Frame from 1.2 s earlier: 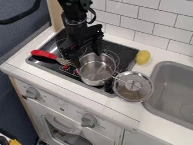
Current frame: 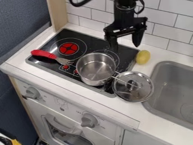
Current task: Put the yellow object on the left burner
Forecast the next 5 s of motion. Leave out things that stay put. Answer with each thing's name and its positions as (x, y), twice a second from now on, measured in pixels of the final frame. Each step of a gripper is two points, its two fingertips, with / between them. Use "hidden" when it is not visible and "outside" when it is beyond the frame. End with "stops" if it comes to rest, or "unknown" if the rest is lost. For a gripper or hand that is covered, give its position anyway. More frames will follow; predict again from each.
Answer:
yellow toy potato: (143, 57) (143, 57) (144, 57) (145, 57) (128, 42) (100, 33) (76, 35) (70, 43) (69, 49) (70, 49) (68, 49)
black robot gripper: (115, 51)/(137, 47) (127, 58)/(149, 55) (137, 62)/(155, 59) (138, 63)/(154, 60) (122, 49)/(137, 44) (94, 41)/(109, 35) (71, 42)/(84, 36) (65, 51)/(78, 44) (64, 56)/(77, 49) (64, 56)/(78, 48) (63, 49)/(78, 40)

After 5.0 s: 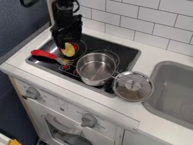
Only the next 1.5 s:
black robot gripper: (63, 49)/(78, 40) (63, 39)/(79, 29) (62, 36)/(78, 27) (62, 36)/(78, 27)

